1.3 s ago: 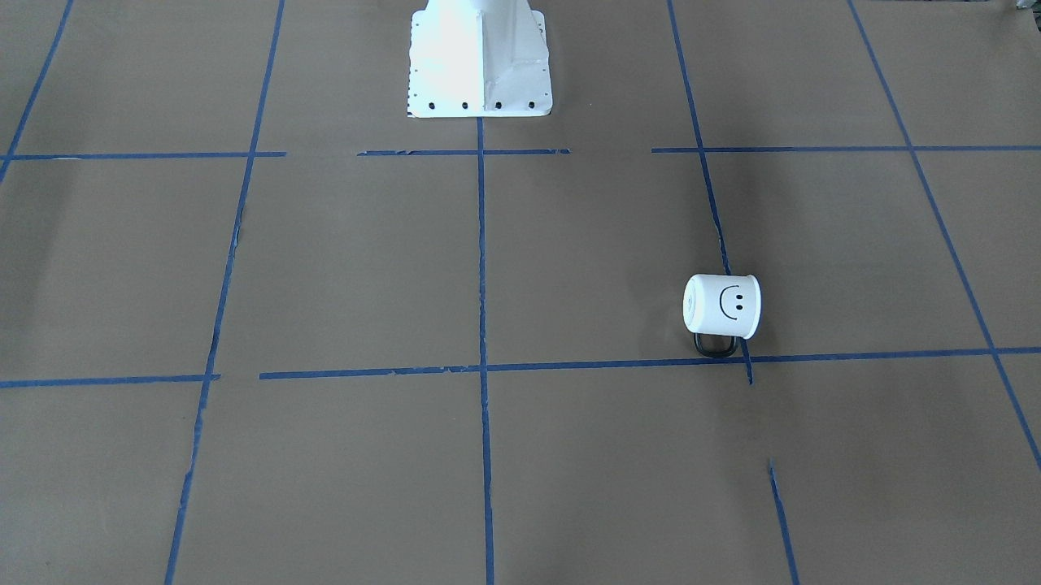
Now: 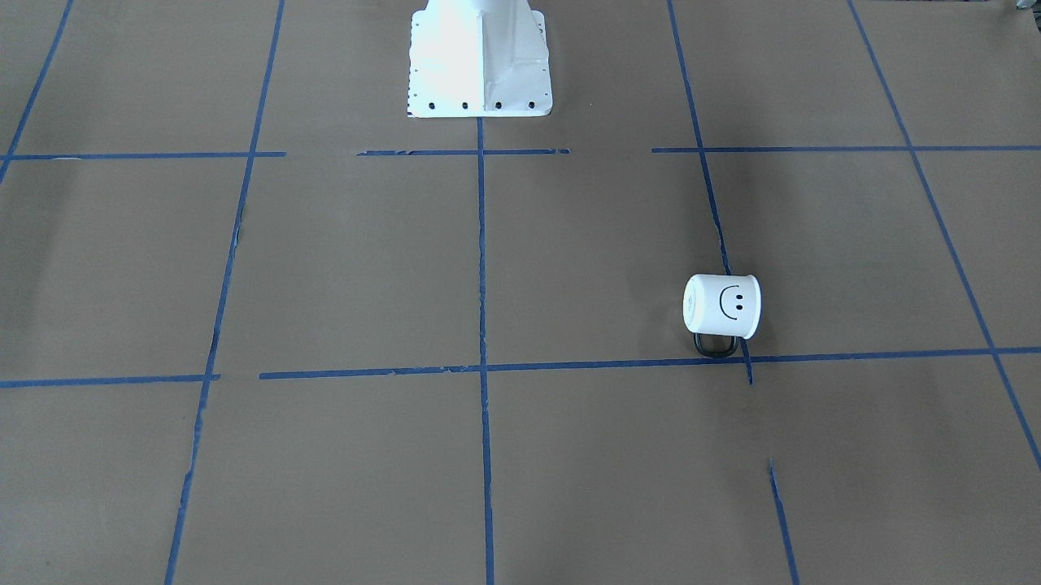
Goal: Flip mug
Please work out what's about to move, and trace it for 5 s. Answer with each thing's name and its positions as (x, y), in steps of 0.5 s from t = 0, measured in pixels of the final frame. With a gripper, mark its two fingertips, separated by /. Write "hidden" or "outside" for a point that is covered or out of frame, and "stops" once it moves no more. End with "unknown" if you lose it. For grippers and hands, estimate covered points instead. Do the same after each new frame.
robot's left gripper: outside outside (1029, 233)/(983, 232) (959, 256)/(926, 254) (900, 277)/(877, 271) (858, 288)/(849, 275) (828, 298)/(823, 277) (807, 301)/(811, 280) (781, 299)/(781, 281) (763, 299)/(759, 280) (749, 302)/(742, 283)

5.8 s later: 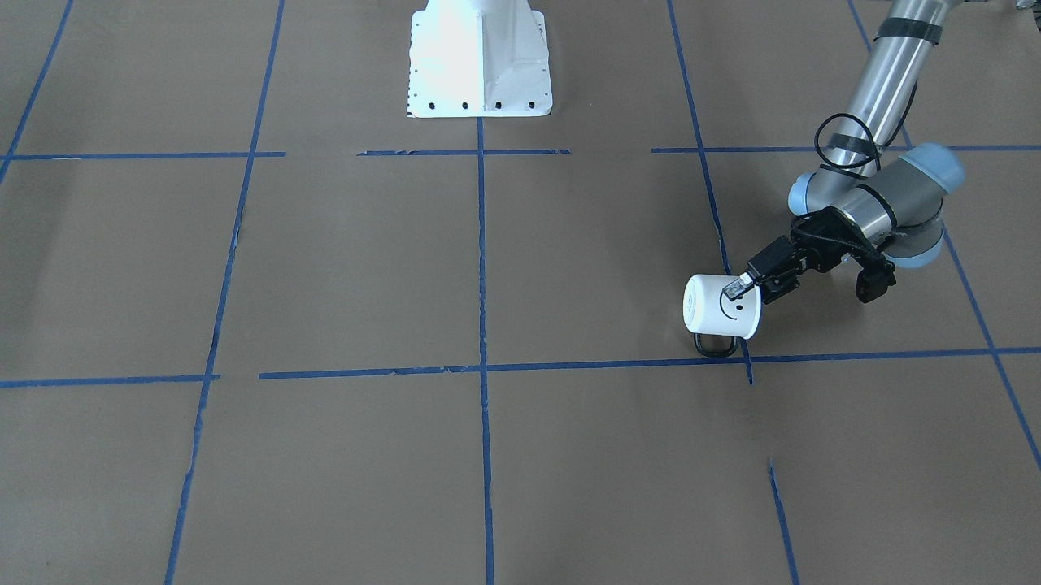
white smiley mug with black handle: (722, 309) (712, 304) (701, 300) (666, 306) (595, 328) (552, 325) (523, 311) (501, 303) (493, 304) stops
robot's left gripper: (730, 310)/(724, 297) (724, 305)/(723, 302) (718, 288)/(717, 286) (669, 308)/(668, 307) (574, 336)/(571, 336) (515, 321)/(511, 322) (480, 316)/(475, 317) (473, 316)/(468, 317) (467, 318)/(462, 319) (465, 315)/(461, 316) (461, 312)/(457, 313)

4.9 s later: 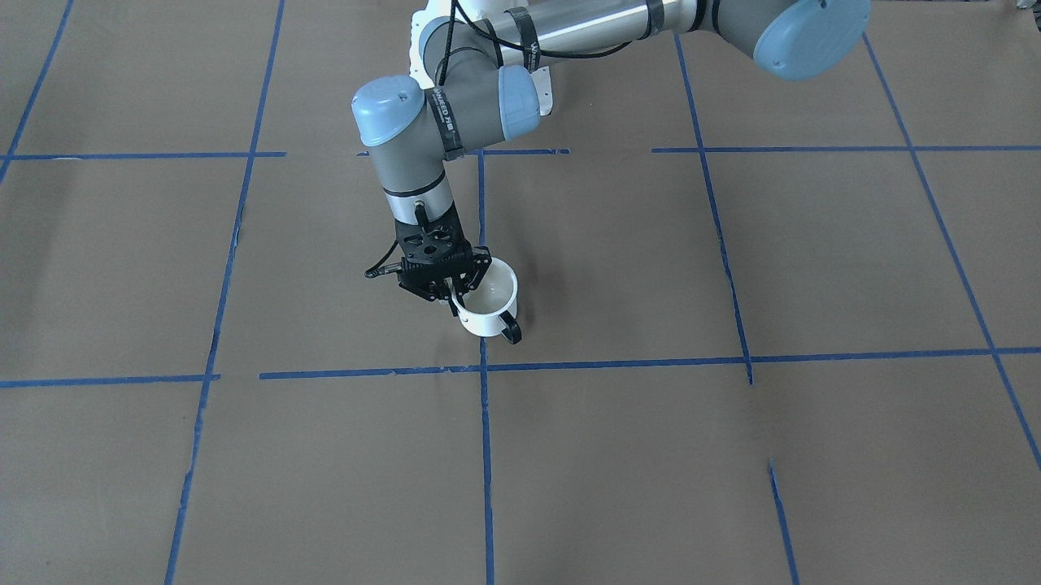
robot's left gripper: (461, 312)/(457, 313) (460, 311)/(454, 313) (476, 302)/(433, 312) (492, 292)/(427, 305) (624, 291)/(553, 296) (878, 276)/(799, 266) outside/(996, 218) outside outside outside outside

